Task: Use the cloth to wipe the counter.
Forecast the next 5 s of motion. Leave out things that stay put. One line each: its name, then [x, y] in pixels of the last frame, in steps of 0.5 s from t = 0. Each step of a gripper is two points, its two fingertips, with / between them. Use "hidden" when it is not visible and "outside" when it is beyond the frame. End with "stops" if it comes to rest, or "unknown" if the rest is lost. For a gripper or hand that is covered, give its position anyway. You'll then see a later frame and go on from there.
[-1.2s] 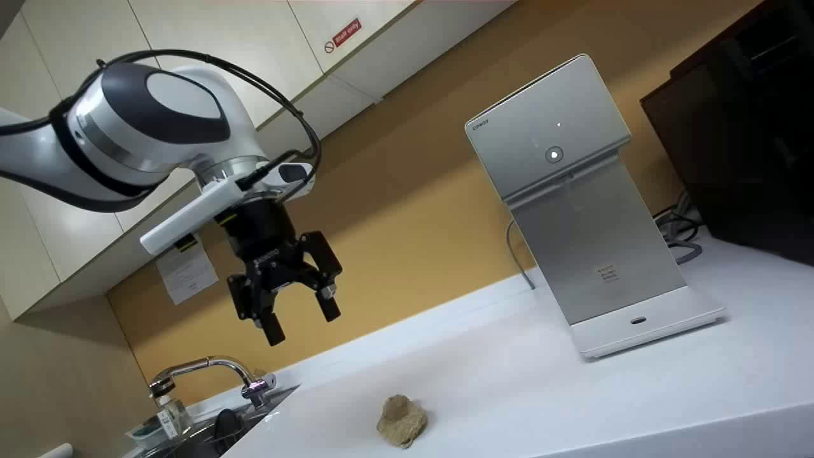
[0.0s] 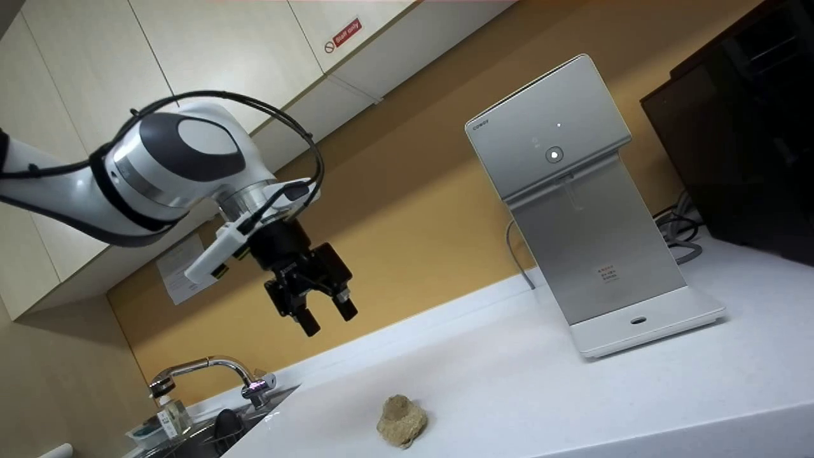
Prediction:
tan cloth: [402, 421] [402, 421] [402, 421] [402, 421] [401, 420] [391, 419] [416, 413] [421, 417] [415, 426] [375, 433] [393, 430]
gripper: [351, 316]/[316, 332] [379, 342]/[354, 348] [378, 358]/[351, 363] [397, 404]/[367, 404] [408, 414]/[391, 412] [399, 418]/[398, 418] [416, 415]/[416, 415] [467, 418]/[467, 418] [426, 427]/[425, 427] [382, 436]/[382, 436] [425, 431]/[424, 431]

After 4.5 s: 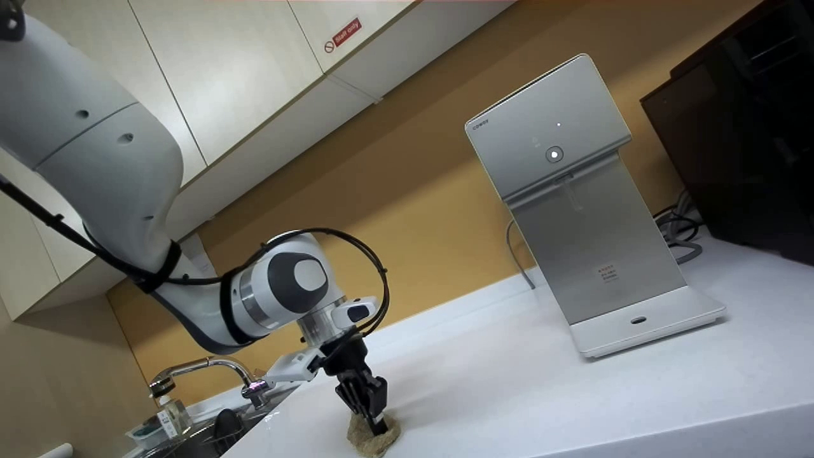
tan cloth: [373, 434] [395, 430] [417, 425] [413, 426] [365, 437] [360, 441] [371, 442] [389, 431] [405, 408] [389, 397] [375, 409]
gripper: [383, 436]/[382, 436] [429, 432]/[428, 432] [456, 437]/[456, 437] [422, 430]/[422, 430] [370, 445]/[370, 445] [365, 453]/[365, 453] outside [391, 452]/[390, 451] [421, 405]/[421, 405] [410, 389]/[410, 389] [381, 409]/[380, 409]

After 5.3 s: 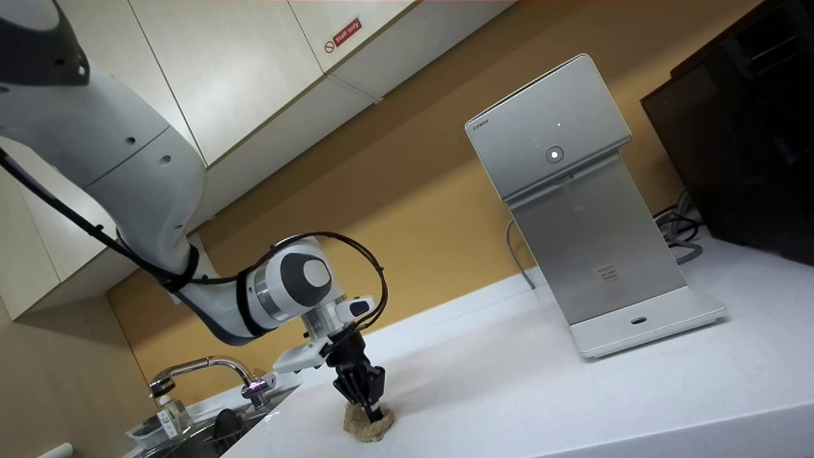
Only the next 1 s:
tan cloth: [368, 421] [380, 426] [392, 431]
gripper: [379, 423]/[379, 423] [386, 439]/[383, 439] [409, 405]/[389, 410]

